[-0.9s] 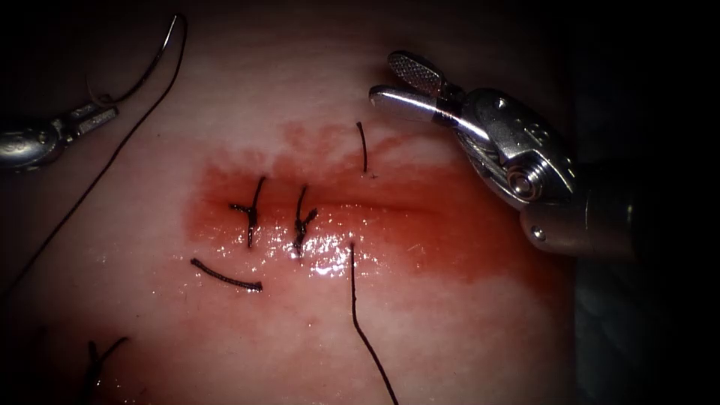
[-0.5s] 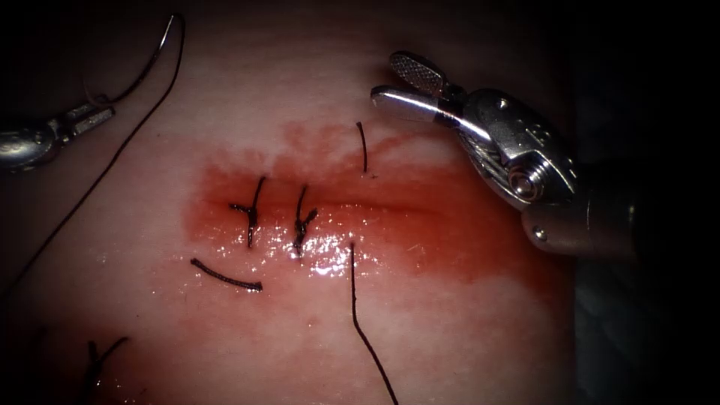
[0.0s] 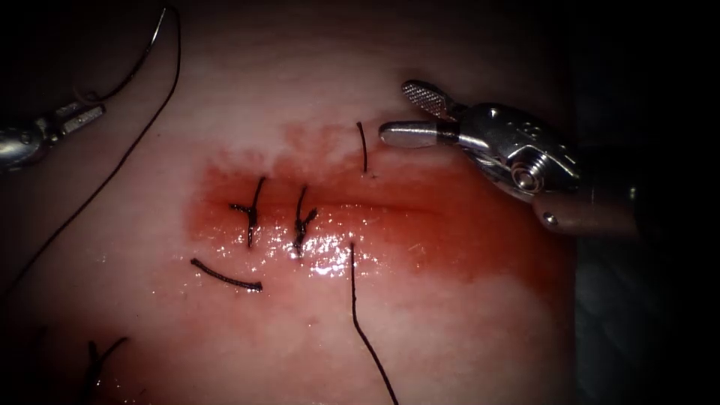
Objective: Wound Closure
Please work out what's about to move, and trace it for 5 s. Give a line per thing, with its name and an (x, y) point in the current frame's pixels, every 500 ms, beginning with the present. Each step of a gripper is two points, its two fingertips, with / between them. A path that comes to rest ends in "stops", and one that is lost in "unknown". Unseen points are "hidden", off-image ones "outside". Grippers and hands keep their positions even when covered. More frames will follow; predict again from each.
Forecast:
curved suture needle: (127, 73) (119, 73) (121, 75) (122, 77) (123, 78) (126, 80) (127, 81) (127, 81) (128, 81) (130, 81) (141, 78)
left gripper: (96, 97)/(105, 110) (88, 99)/(97, 113) (89, 101)/(98, 114) (90, 102)/(98, 116) (92, 104)/(100, 117) (94, 106)/(102, 118) (96, 107)/(103, 119) (97, 106)/(105, 118) (98, 106)/(106, 118) (100, 105)/(108, 118) (111, 101)/(119, 115)
right gripper: (403, 87)/(379, 132) (391, 97)/(371, 138) (374, 106)/(360, 135) (357, 116)/(350, 132) (347, 113)/(344, 122) (349, 91)/(346, 100) (350, 74)/(347, 83) (349, 76)/(346, 85) (351, 74)/(344, 89) (369, 59)/(347, 100) (393, 64)/(372, 107)

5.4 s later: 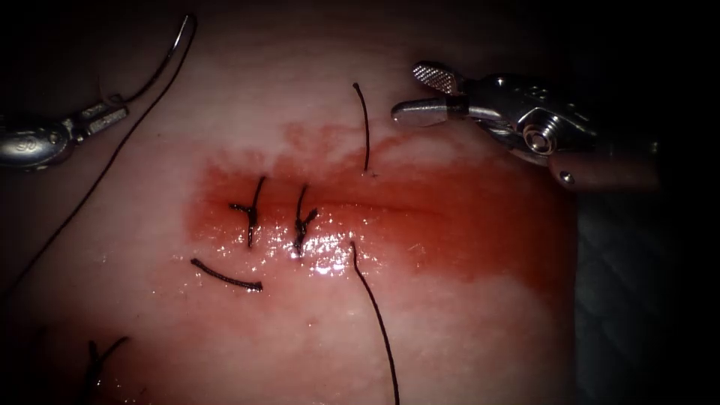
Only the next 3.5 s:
left gripper: (120, 98)/(127, 111) (89, 92)/(117, 139) (76, 99)/(109, 148) (99, 99)/(125, 183) (103, 108)/(119, 196) (113, 130)/(126, 221) (126, 148)/(137, 239) (140, 160)/(149, 248)
right gripper: (413, 69)/(391, 113) (411, 72)/(391, 115) (410, 74)/(390, 118) (409, 75)/(390, 121) (408, 80)/(390, 130) stops

